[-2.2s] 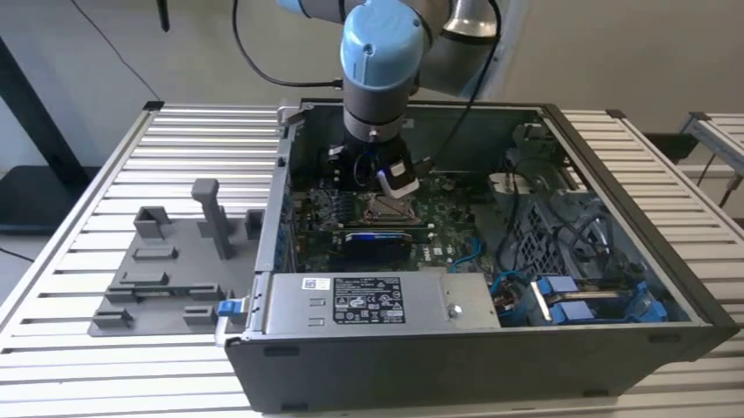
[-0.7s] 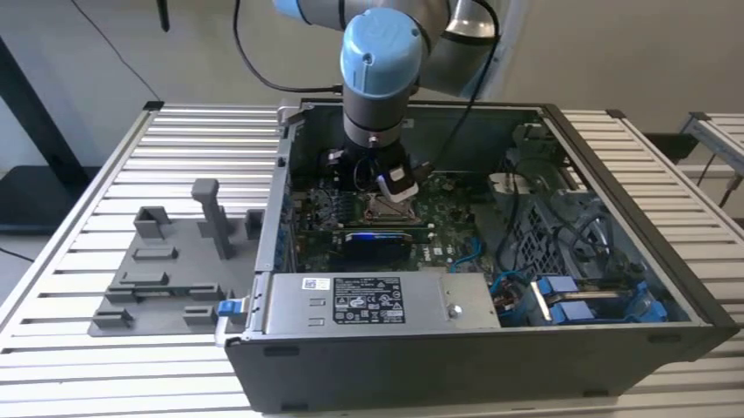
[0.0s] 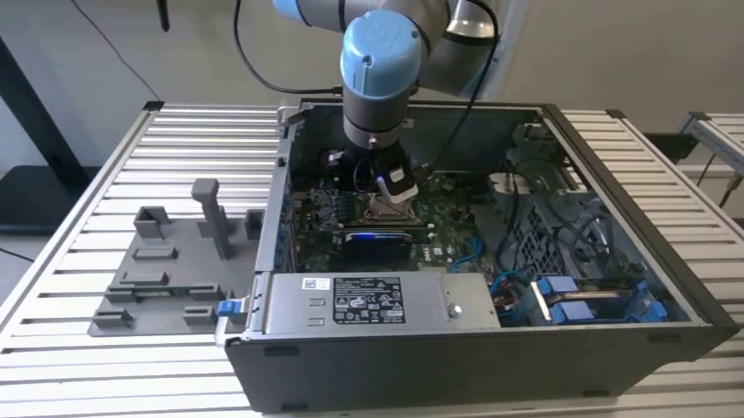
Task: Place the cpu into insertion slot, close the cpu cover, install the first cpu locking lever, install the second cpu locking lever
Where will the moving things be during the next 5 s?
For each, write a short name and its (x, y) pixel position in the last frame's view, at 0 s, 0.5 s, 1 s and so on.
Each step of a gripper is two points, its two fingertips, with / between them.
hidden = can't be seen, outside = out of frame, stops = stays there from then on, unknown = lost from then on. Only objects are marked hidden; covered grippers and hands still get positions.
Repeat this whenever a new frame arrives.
gripper: (366, 188)/(365, 188) (366, 189)/(366, 189) (367, 189)/(367, 189) (369, 190)/(369, 190) (372, 190)/(371, 190) (373, 190)/(373, 190) (374, 191)/(374, 191) (376, 191)/(376, 191) (379, 191)/(379, 191) stops

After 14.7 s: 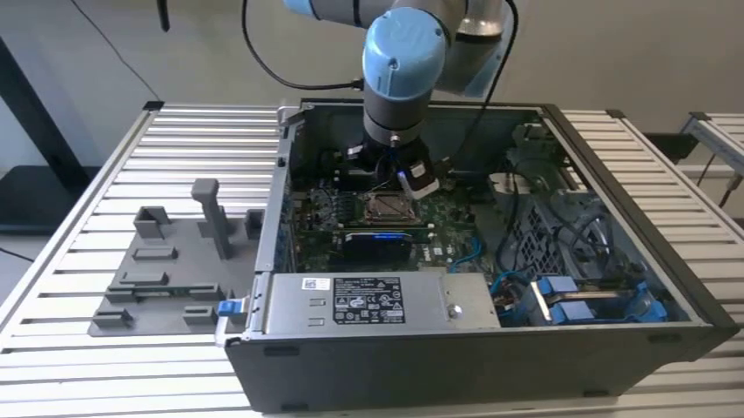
gripper: (385, 179)/(385, 179) (378, 180)/(378, 180) (376, 183)/(375, 183) (374, 186)/(374, 186) (376, 188)/(375, 188) (379, 189)/(379, 189) (382, 190)/(382, 190) (388, 190)/(387, 190) (391, 190)/(391, 190) stops

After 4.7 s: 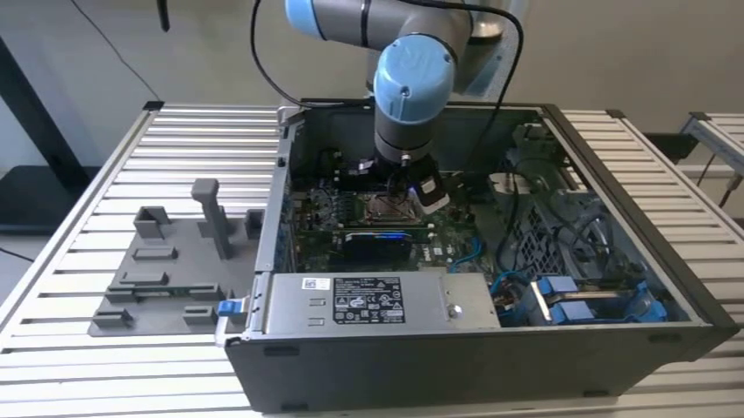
gripper: (394, 191)/(394, 191) (394, 191)/(394, 191) (395, 191)/(394, 191) (395, 193)/(394, 193) (394, 190)/(394, 190) (394, 188)/(394, 188) (394, 182)/(394, 182) (386, 181)/(385, 181) (375, 182)/(374, 182) stops

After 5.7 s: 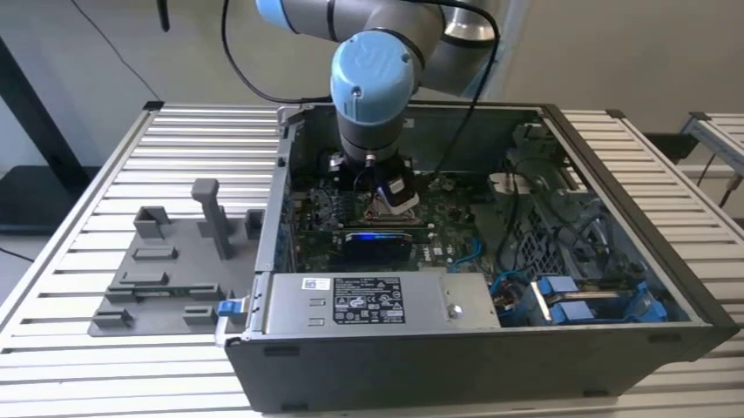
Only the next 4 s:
gripper: (370, 187)/(369, 187) (369, 187)/(369, 187) (371, 187)/(371, 187) (374, 187)/(374, 187) (377, 188)/(377, 188) (380, 189)/(380, 189) (383, 190)/(383, 190) stops

